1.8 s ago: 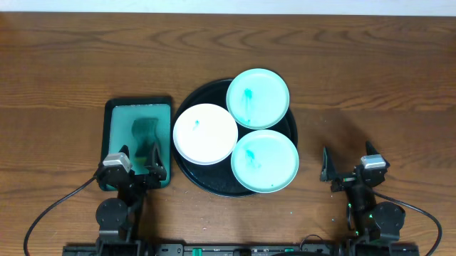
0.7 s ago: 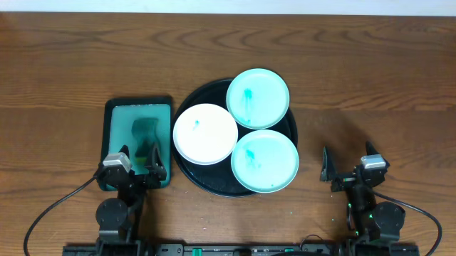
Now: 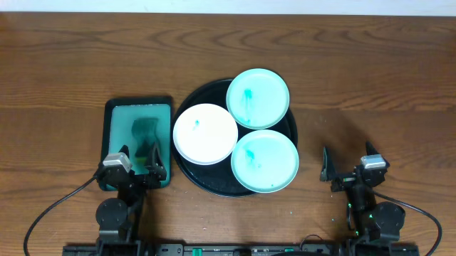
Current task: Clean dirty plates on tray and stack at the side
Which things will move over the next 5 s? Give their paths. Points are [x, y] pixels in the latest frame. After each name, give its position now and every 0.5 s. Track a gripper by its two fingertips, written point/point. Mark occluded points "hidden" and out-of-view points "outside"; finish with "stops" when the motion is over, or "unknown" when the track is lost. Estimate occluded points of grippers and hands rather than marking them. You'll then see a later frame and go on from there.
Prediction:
robot's left gripper: [128, 148]/[155, 144] [128, 148]/[155, 144] [128, 148]/[155, 144] [128, 148]/[154, 144] [128, 148]/[154, 144] [128, 148]/[155, 144] [128, 145]/[156, 142] [125, 127]/[154, 118] [126, 152]/[156, 142] stops

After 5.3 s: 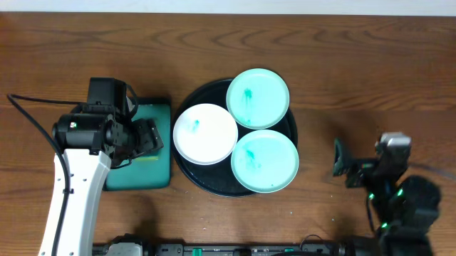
green and yellow sponge: [146, 139] [146, 139] [146, 139] [146, 139] [146, 139] [146, 139] [146, 139] [146, 139] [147, 139] [136, 126] [129, 123]
robot's left gripper: [127, 153]/[157, 140] [128, 152]/[157, 139] [128, 152]/[157, 139] [128, 153]/[157, 140] [126, 153]/[156, 142] [122, 140]/[144, 132] [134, 138]/[150, 133] [144, 138]/[146, 138] [144, 138]/[145, 138] [133, 123]/[134, 122] [121, 122]/[122, 121]
robot's right gripper: [337, 138]/[378, 136] [334, 107]/[371, 114] [319, 115]/[353, 123] [347, 135]/[389, 147] [346, 99]/[386, 108] [314, 114]/[350, 117] [279, 127]/[312, 122] [279, 130]/[311, 125] [280, 133]/[312, 128] [294, 123]/[294, 123] [266, 116]/[266, 116]

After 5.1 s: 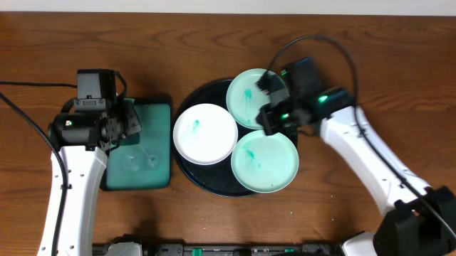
green and yellow sponge: [128, 123] [128, 123] [128, 123] [128, 123] [128, 123] [139, 124] [169, 124] [192, 126] [206, 132] [220, 138] [204, 132]
robot's left gripper: [120, 122]/[122, 122] [120, 124]/[122, 123] [120, 124]/[122, 123] [120, 124]/[122, 123] [120, 124]/[122, 123] [129, 124]/[130, 123] [163, 123]/[164, 122] [198, 130]/[199, 130] [205, 134]/[206, 133] [223, 139]/[224, 138] [199, 127]/[200, 127]
robot's right gripper: [255, 121]/[255, 121] [224, 138]/[247, 131] [222, 125]/[238, 125] [233, 131]/[234, 131] [232, 133]/[232, 133] [232, 133]/[232, 133] [232, 135]/[232, 135] [233, 136]/[233, 136] stops

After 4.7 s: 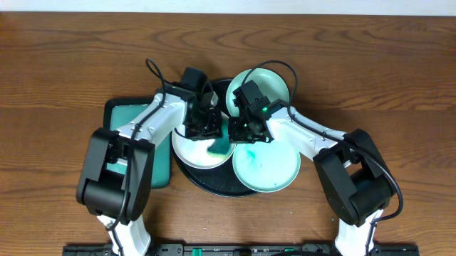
white plate: [204, 138] [204, 138] [205, 145] stops
mint green plate: [258, 99] [258, 99] [246, 94] [245, 93] [247, 94] [248, 95] [245, 94] [241, 92] stops
mint green plate: [266, 160] [266, 160] [272, 152] [273, 151] [273, 152] [274, 153] [274, 150] [275, 147] stops
green and yellow sponge: [222, 137] [193, 129] [189, 143] [211, 146] [215, 140] [200, 134] [185, 138] [206, 145] [217, 148] [209, 143] [182, 138]
robot's left gripper: [219, 134]/[220, 134] [187, 128]/[188, 128] [187, 146]/[188, 145] [218, 148]/[219, 148] [216, 139]/[218, 138] [194, 129]/[195, 129] [177, 139]/[179, 139] [205, 149]/[206, 149] [226, 144]/[227, 144] [220, 140]/[221, 140] [178, 135]/[179, 135]
robot's right gripper: [234, 138]/[234, 138] [234, 138]/[234, 138] [234, 140]/[234, 140] [234, 141]/[234, 141] [235, 143]/[235, 143] [235, 144]/[235, 144] stops

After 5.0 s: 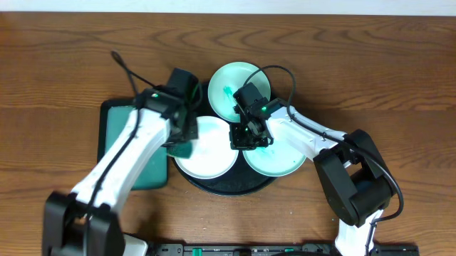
white plate: [206, 147] [206, 147] [206, 147] [205, 147] [201, 152] [201, 134] [230, 117] [250, 158] [223, 134] [225, 122] [225, 122]
green and yellow sponge: [182, 138] [144, 133] [140, 141] stops
robot's left gripper: [178, 135]/[179, 135] [131, 130]/[132, 130] [135, 144]/[147, 140] [119, 135]/[146, 124] [115, 150]/[145, 137] [117, 151]/[146, 138] stops
robot's right gripper: [236, 147]/[236, 147] [236, 146]/[236, 146] [236, 146]/[236, 146] [235, 147]/[235, 147] [233, 151]/[233, 151] [231, 137]/[231, 137] [265, 115]/[265, 115] [283, 169]/[283, 169] [258, 121]/[258, 121] [257, 113]/[257, 113] [253, 107]/[253, 107]

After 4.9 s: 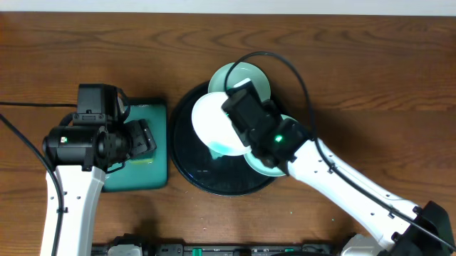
white plate: [224, 124] [229, 114] [233, 105] [227, 105] [224, 108] [219, 123] [240, 109] [320, 85] [362, 96] [364, 105] [364, 105]
robot's right gripper: [254, 111]/[254, 111] [239, 94]/[239, 94] [243, 97]/[243, 97] [237, 100]/[237, 100] [238, 101]/[238, 101] [237, 115]/[237, 115] [262, 107]/[262, 107] [360, 92]/[360, 92] [389, 125]/[389, 125] [382, 122]/[388, 128] [356, 66]/[378, 69]

